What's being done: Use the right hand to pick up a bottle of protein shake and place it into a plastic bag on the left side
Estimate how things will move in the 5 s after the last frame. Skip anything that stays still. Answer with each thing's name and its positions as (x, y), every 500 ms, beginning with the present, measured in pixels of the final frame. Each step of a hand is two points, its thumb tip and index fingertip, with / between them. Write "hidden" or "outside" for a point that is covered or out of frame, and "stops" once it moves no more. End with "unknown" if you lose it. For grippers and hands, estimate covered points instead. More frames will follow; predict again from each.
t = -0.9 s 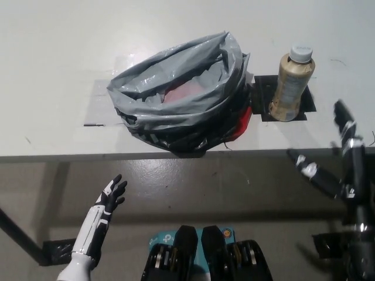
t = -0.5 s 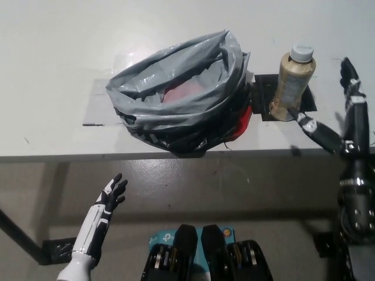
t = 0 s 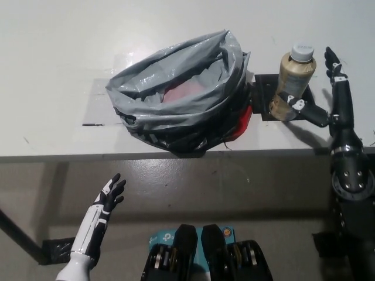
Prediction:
tan protein shake bottle with white cap: (292, 85) (291, 84) (292, 80) (296, 67) (282, 2) hidden (141, 21) (157, 67) (165, 97) (169, 95) (169, 95)
left hand: (112, 193)/(119, 174) (111, 192)/(118, 173) (110, 191)/(117, 173) (110, 191)/(117, 172) (110, 192)/(117, 172) (109, 192)/(116, 173) (108, 188)/(115, 169) (109, 186)/(115, 167) (109, 187)/(116, 167) (107, 193)/(115, 173) (105, 207)/(114, 188)
right hand: (279, 94)/(328, 47) (278, 82)/(315, 38) (271, 75)/(305, 50) (272, 62)/(305, 44) (251, 1)/(281, 0) outside (118, 40)/(130, 11) (137, 85)/(139, 40) (144, 108)/(140, 48) (130, 76)/(125, 1) (176, 0)/(202, 0)

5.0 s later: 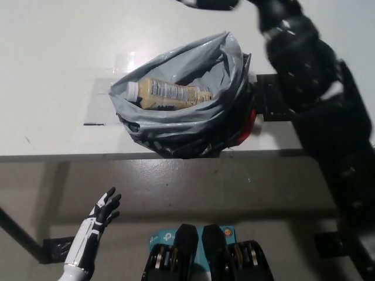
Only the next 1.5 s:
left hand: (105, 207)/(114, 188) (106, 207)/(115, 187) (105, 194)/(113, 174) (99, 189)/(110, 169)
right hand: (176, 0)/(202, 0) (292, 91)/(322, 1) (274, 205)/(312, 133) (246, 215)/(272, 157)

